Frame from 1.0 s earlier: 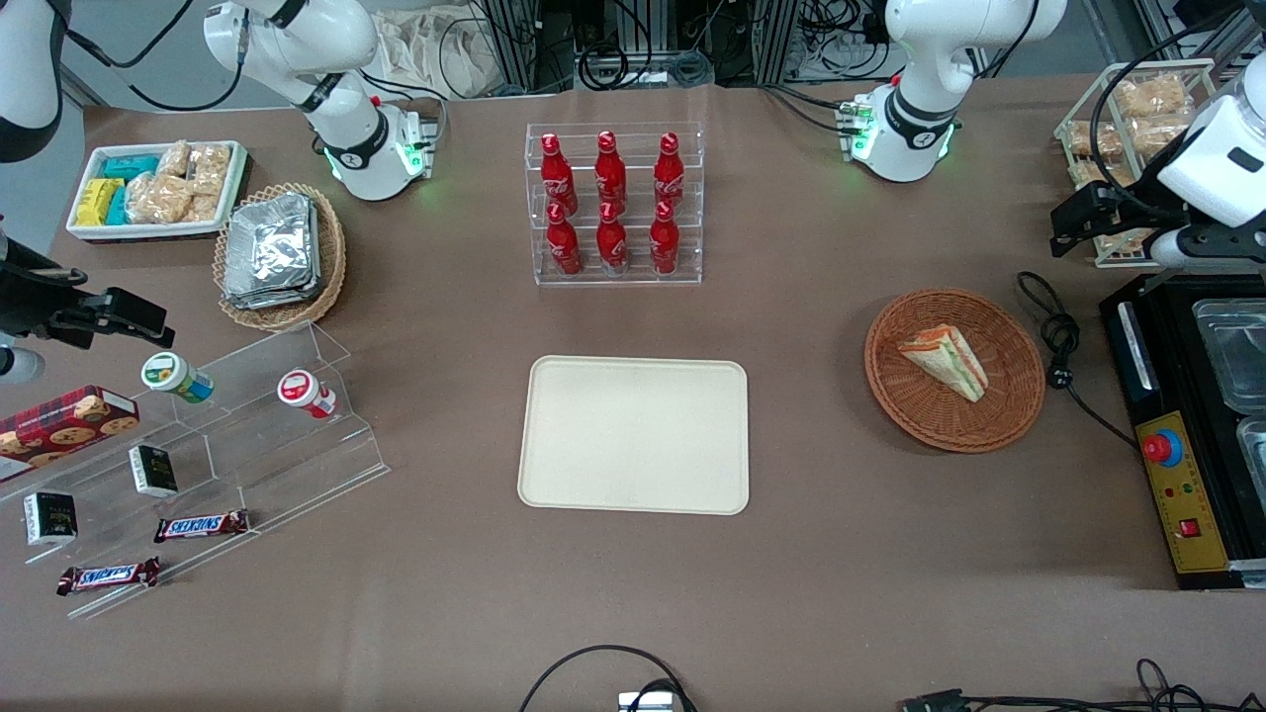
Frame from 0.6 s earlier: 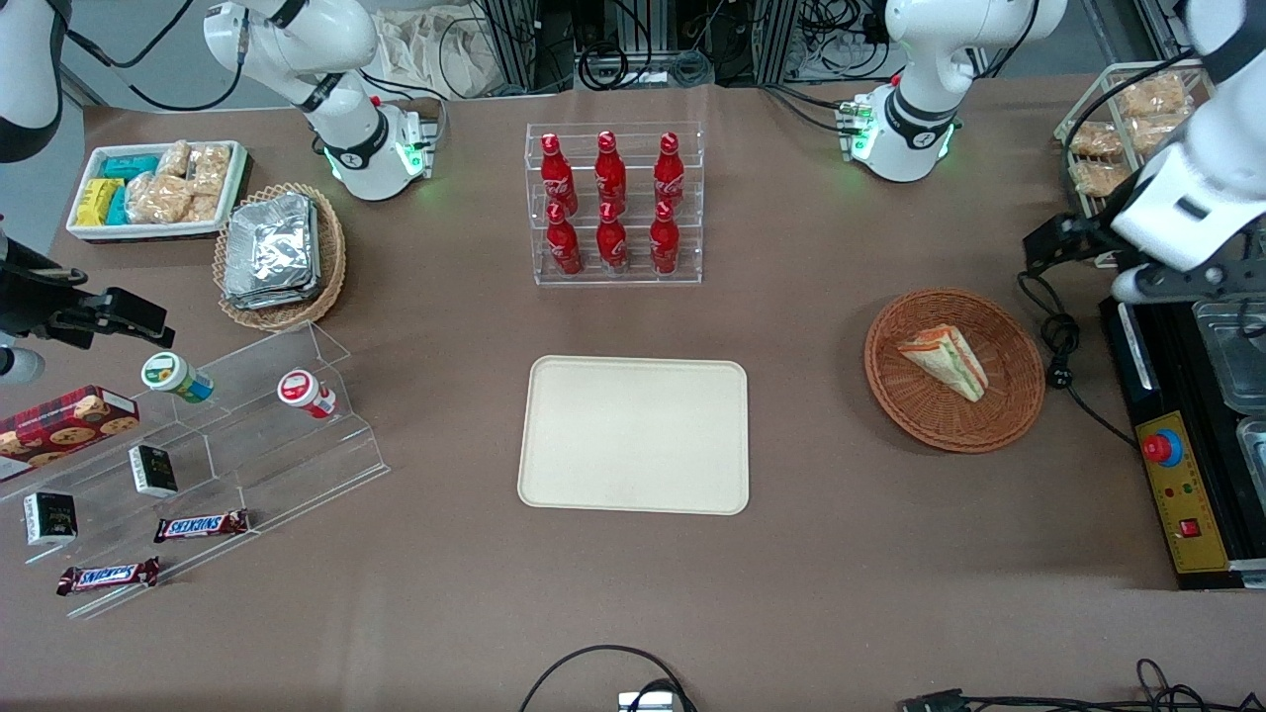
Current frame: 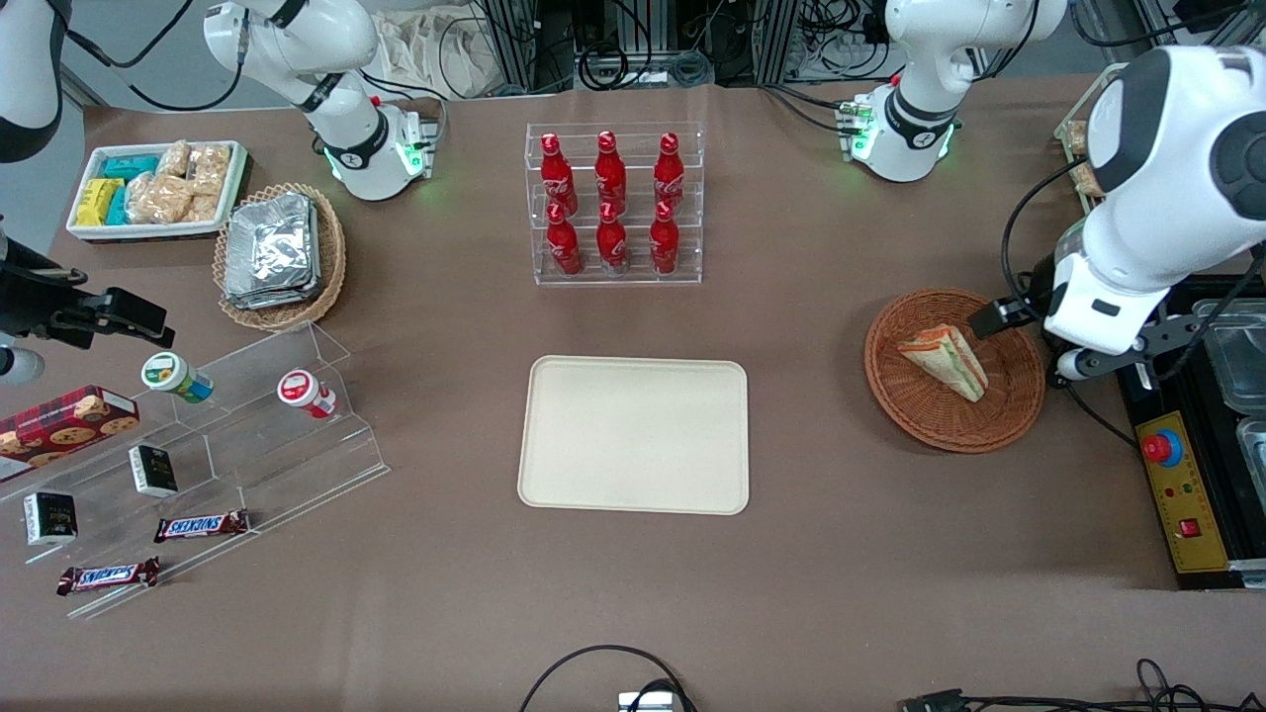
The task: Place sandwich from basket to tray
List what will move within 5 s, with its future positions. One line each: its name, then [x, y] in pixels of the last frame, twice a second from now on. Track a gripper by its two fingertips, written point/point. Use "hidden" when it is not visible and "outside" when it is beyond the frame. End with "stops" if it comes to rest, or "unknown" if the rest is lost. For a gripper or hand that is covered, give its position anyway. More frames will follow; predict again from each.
triangular sandwich: [947, 360] [947, 360] [947, 360] [947, 360] [947, 360] [947, 360] [959, 341] [910, 346] [834, 362] [754, 397] [721, 412]
gripper: [980, 333]/[1046, 308] [961, 349]/[1015, 322] [958, 357]/[1001, 328] [936, 364]/[972, 334] [924, 368]/[957, 340] [931, 362]/[944, 351] [946, 328]/[964, 322] [904, 325]/[924, 326] [826, 343]/[838, 345] [738, 379]/[750, 381] [710, 394]/[719, 396]

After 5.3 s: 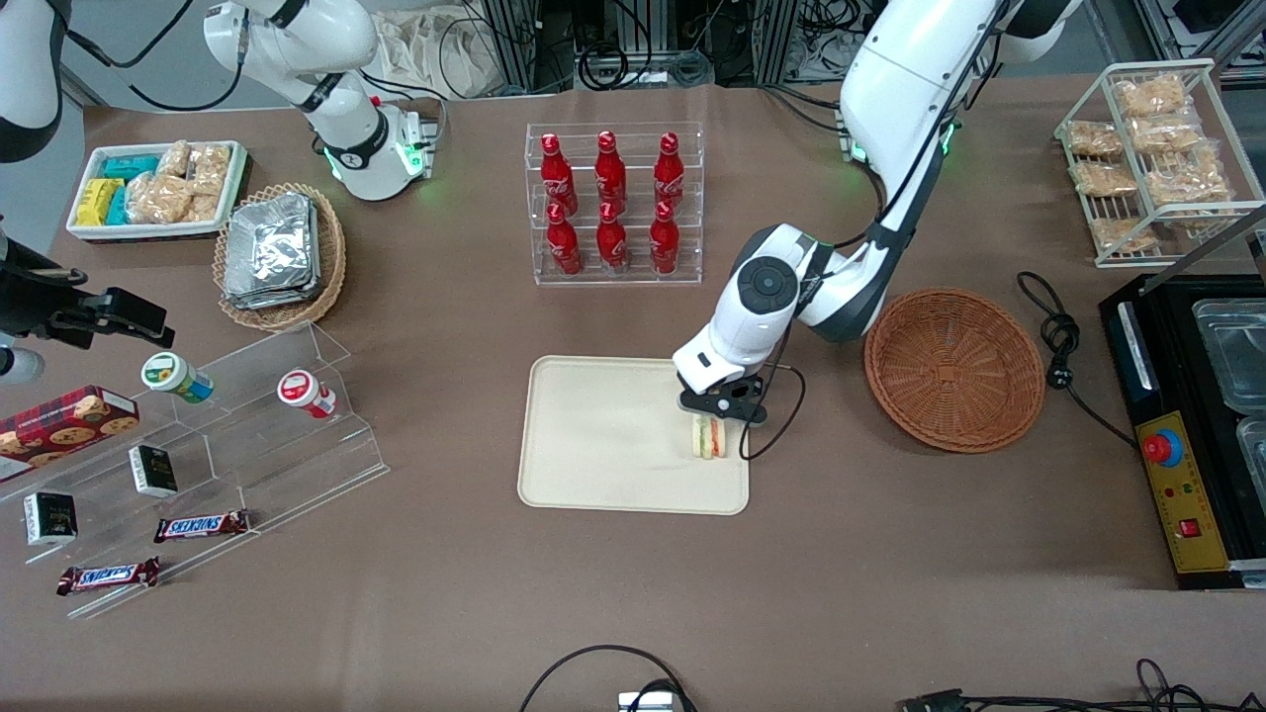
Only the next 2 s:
gripper: [704, 398]/[713, 400] [697, 401]/[720, 405] [679, 414]/[733, 418] [772, 447]/[833, 437] [853, 443]/[915, 426]

